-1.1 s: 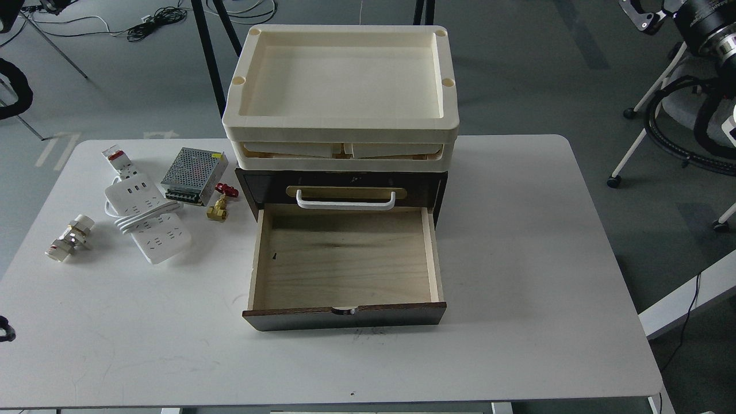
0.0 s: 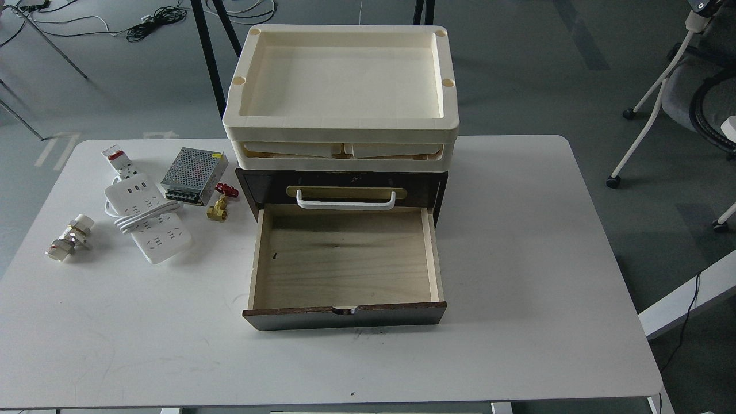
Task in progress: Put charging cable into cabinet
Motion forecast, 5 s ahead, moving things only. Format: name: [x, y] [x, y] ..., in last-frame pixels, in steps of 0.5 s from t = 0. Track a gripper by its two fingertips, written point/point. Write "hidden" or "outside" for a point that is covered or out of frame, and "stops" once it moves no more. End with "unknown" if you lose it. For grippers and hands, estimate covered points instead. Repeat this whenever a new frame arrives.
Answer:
white power strip with coiled cable: [146, 217] [146, 217] [146, 217] [146, 217] [146, 217] [146, 217] [146, 217] [147, 215] [148, 215] [158, 206] [113, 183]
robot's left gripper: outside outside [80, 76]/[45, 80] [98, 218]/[56, 194] [158, 210]/[123, 185] [172, 223]/[144, 203] [172, 224]/[145, 203] [158, 225]/[135, 209] [153, 224]/[143, 217] [156, 210]/[156, 210] [114, 187]/[114, 187]

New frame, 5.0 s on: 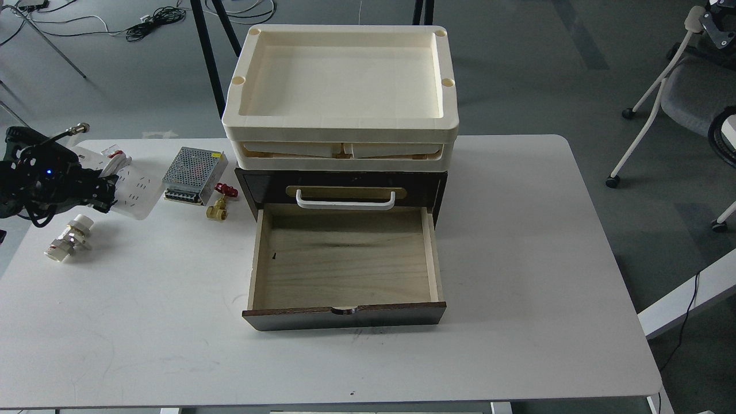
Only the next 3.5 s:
white power strip with coiled cable: [112, 182] [126, 185] [186, 204] [248, 222] [321, 232] [351, 242] [360, 259] [369, 276]
robot's left gripper: [112, 186]/[112, 186] outside [66, 223]/[66, 223] [231, 208]/[231, 208] [345, 234]/[345, 234] [319, 231]/[319, 231] [313, 246]/[312, 246] [319, 238]/[300, 246]

